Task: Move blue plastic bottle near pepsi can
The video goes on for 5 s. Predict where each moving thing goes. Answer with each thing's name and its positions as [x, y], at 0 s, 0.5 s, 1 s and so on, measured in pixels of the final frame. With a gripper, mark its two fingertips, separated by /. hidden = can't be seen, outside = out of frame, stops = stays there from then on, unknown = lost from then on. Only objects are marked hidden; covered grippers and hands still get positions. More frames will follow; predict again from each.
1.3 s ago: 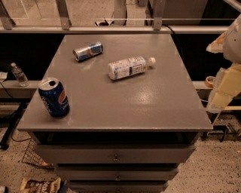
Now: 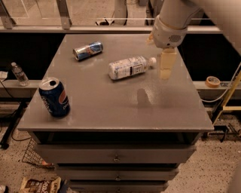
plastic bottle with blue and white label: [131, 68] [131, 68] [131, 68] [131, 67] [131, 64] [131, 62] [132, 65] [132, 71] [131, 80] [125, 91] [120, 96]
robot gripper: [164, 79]/[147, 44] [158, 79]/[143, 47] [151, 78]/[139, 50] [147, 77]/[136, 52] [146, 73]/[138, 53] [145, 69]/[139, 53] [145, 72]/[140, 56] [147, 77]/[140, 61] [148, 85]/[139, 67] [145, 95]/[134, 76] [140, 101]/[129, 82]

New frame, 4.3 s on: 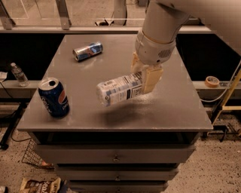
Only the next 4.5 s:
plastic bottle with blue and white label: [127, 89] [122, 95] [114, 100] [106, 106] [98, 112] [97, 111] [95, 110] stops
robot gripper: [146, 93]/[136, 74] [142, 99]/[131, 80] [135, 105]/[123, 86] [126, 109]/[115, 91] [118, 114]/[106, 97] [116, 113]/[105, 96] [115, 112]/[104, 95] [113, 112]/[103, 94] [118, 116]/[98, 87] [130, 118]/[101, 76]

